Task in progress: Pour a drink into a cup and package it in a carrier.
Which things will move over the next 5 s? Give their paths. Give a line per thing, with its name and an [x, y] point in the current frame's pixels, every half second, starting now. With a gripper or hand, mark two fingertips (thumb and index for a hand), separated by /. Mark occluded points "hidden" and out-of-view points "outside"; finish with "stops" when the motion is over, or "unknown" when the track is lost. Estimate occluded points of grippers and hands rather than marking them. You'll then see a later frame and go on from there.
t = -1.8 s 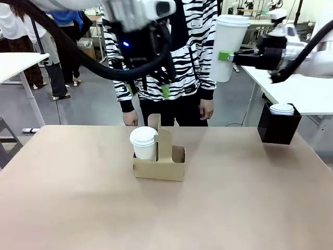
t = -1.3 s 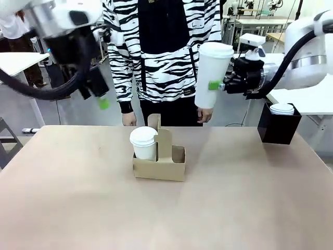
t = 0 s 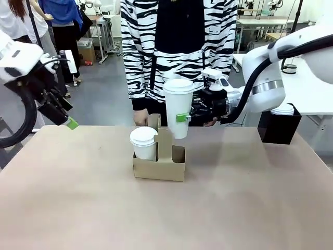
white lidded paper cup: [178, 108] [175, 125] [174, 136] [176, 142] [178, 146] [178, 149] [177, 149] [176, 152] stops
hand on the right: [206, 121]/[204, 126] [208, 120]/[207, 124] [211, 118]/[210, 123] [212, 117]/[211, 122] [211, 117]/[210, 123] [210, 118]/[209, 123] [212, 118]/[211, 123] [210, 118]/[209, 123] [208, 119]/[207, 124] [207, 121]/[205, 126] [206, 121]/[204, 125]
robot's right gripper: [168, 110]/[176, 118] [163, 125]/[173, 134] [162, 137]/[172, 146] [163, 140]/[172, 150] [164, 148]/[174, 158] [164, 150]/[175, 160] [165, 149]/[177, 161] [166, 146]/[179, 159] [180, 140]/[192, 153] [224, 126]/[229, 135] [259, 126]/[255, 134]

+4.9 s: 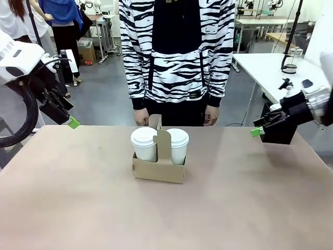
white lidded paper cup: [175, 152] [175, 152] [175, 152] [175, 152] [180, 146] [205, 118] [229, 89] [253, 70] [278, 64] [290, 64] [299, 64]
white lidded paper cup: [145, 149] [145, 149] [145, 149] [145, 149] [152, 144] [186, 119] [220, 93] [256, 74] [296, 65] [304, 63] [308, 62]
brown cardboard cup carrier: [159, 155] [159, 155] [159, 155] [159, 155] [165, 149] [194, 123] [223, 97] [254, 77] [287, 67] [298, 66] [304, 65]
hand on the left: [147, 124]/[143, 127] [147, 125]/[143, 128] [152, 118]/[149, 123] [159, 110]/[156, 114] [170, 118]/[161, 122] [201, 94]/[197, 98] [231, 70]/[234, 73] [262, 54]/[268, 56] [294, 49]/[298, 49] [305, 46]/[310, 47] [314, 45]/[320, 47]
hand on the right: [206, 121]/[204, 125] [206, 121]/[204, 125] [207, 122]/[206, 126] [208, 121]/[207, 125] [209, 113]/[207, 118] [209, 102]/[208, 106] [209, 91]/[208, 95] [210, 85]/[208, 89] outside outside outside
robot's right gripper: [255, 126]/[252, 134] [262, 128]/[256, 137] stops

